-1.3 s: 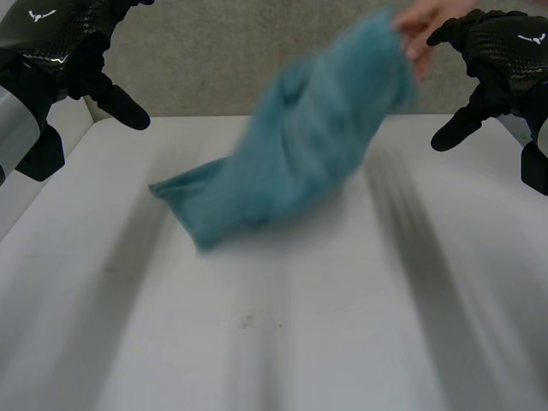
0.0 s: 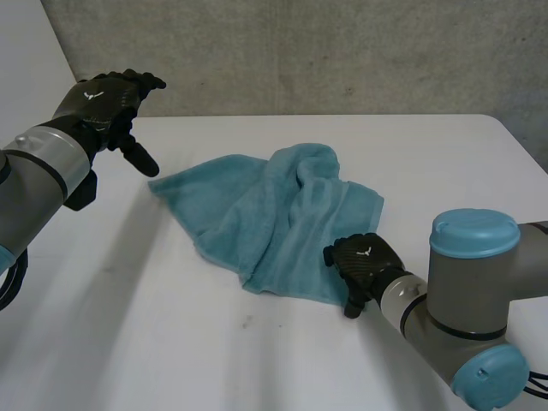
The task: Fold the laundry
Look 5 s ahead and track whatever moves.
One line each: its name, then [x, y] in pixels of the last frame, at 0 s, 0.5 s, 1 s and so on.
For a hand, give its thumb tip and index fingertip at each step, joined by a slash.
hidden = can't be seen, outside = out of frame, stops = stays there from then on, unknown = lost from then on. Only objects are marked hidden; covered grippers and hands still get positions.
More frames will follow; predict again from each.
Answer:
teal towel: [276, 221] [276, 221] [276, 219] [314, 187] [351, 154] [344, 167] [307, 210] [288, 208] [273, 195] [268, 187] [280, 186]
left robot hand: [154, 172]/[164, 85] [158, 175]/[169, 87] [161, 181]/[172, 95] [178, 211]/[191, 134] [195, 242]/[211, 172] [168, 222]/[181, 172] [113, 167]/[119, 145] [105, 174]/[109, 158] [108, 197]/[113, 180] [109, 207]/[113, 190] [105, 198]/[108, 181]
right robot hand: [351, 314]/[329, 262] [346, 311]/[327, 258] [353, 281]/[343, 247] outside outside outside [488, 165]/[482, 140] [474, 175]/[468, 152] [457, 188]/[451, 167] [456, 195]/[450, 176] [479, 196]/[474, 176]

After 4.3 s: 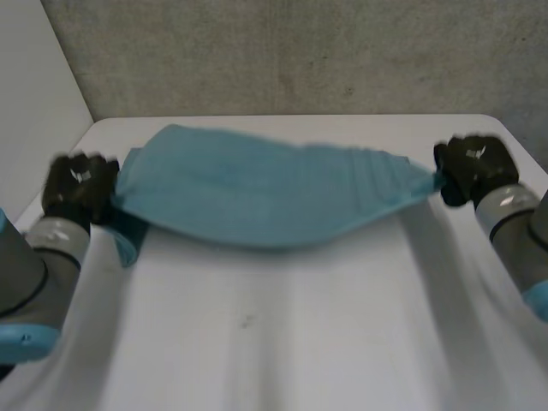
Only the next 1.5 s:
teal towel: [264, 187] [275, 186] [286, 186] [295, 186]
left robot hand: [110, 211]/[115, 193] [107, 202]/[110, 185] [103, 193]/[106, 176] [100, 186]/[102, 169]
right robot hand: [447, 195]/[440, 176] [470, 196]/[464, 176] [493, 196]/[488, 177] [511, 197]/[508, 177]

